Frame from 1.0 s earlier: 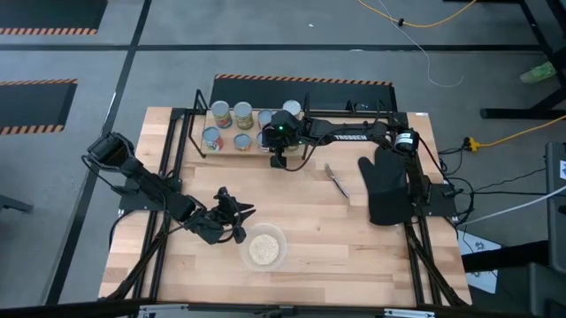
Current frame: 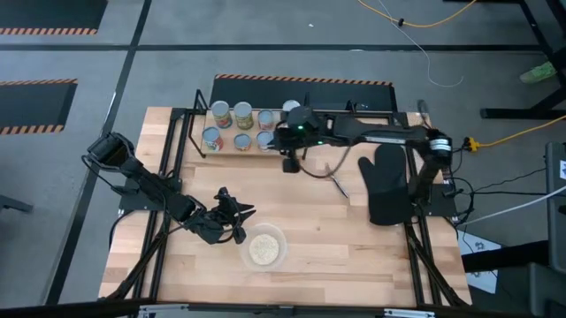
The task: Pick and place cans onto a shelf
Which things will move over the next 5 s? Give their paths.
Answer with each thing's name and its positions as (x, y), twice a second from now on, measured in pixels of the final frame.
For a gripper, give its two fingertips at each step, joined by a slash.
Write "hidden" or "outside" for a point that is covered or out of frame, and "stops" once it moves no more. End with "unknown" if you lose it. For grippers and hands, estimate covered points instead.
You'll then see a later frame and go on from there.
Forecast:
robot's left gripper: (255, 207)/(256, 211) (255, 207)/(257, 211) (255, 207)/(257, 211) (255, 207)/(257, 211) (255, 207)/(257, 211) (255, 207)/(257, 211) (255, 207)/(257, 211) (272, 208)/(273, 212) (267, 165)/(267, 169) (229, 158)/(229, 163) (228, 168)/(228, 173)
robot's right gripper: (268, 148)/(268, 145) (318, 152)/(317, 148) (357, 160)/(357, 156) (359, 174)/(359, 171) (365, 172)/(364, 169) (367, 172)/(367, 169) (358, 169)/(358, 166) stops

